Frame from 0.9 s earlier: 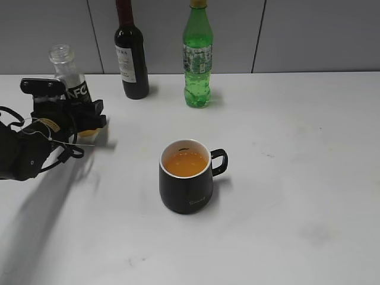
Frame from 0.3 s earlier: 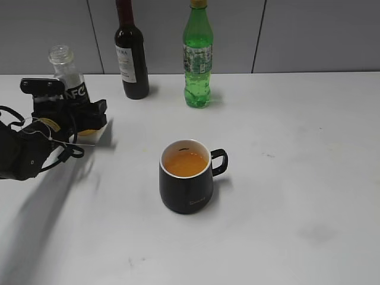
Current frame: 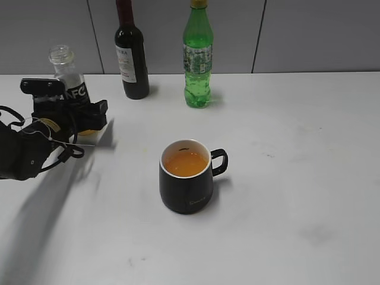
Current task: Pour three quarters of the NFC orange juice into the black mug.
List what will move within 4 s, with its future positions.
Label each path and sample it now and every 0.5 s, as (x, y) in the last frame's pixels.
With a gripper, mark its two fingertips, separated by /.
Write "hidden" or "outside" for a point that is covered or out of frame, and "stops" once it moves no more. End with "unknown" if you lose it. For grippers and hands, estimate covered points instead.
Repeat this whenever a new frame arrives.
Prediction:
robot's left gripper: (76, 100)/(105, 105) (67, 107)/(98, 111) (48, 111)/(82, 116) (23, 121)/(59, 127) outside outside stops

